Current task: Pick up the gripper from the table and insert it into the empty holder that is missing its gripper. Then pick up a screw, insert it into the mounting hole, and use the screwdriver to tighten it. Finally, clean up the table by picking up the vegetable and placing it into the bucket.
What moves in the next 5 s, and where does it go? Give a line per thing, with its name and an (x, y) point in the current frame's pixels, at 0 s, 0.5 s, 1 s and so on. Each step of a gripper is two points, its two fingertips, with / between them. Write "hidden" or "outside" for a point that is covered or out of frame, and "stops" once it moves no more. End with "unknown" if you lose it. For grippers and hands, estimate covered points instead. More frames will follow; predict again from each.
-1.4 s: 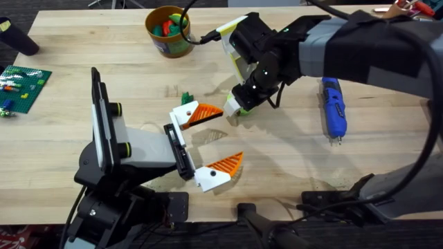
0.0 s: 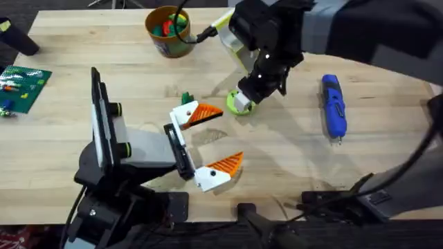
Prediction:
small dark screw: hidden hidden hidden (246, 109) (246, 109) (246, 109) (246, 109) (246, 108) (247, 101) (248, 85) (248, 73)
robot's right gripper: (246, 105)/(260, 93) (247, 105)/(260, 94) (246, 106)/(259, 95) (246, 105)/(255, 98) (247, 104)/(254, 98) (248, 103)/(253, 99) (248, 104)/(253, 100) (250, 102)/(251, 102) (250, 102)/(250, 102) (250, 95)/(250, 95) (252, 61)/(252, 61)

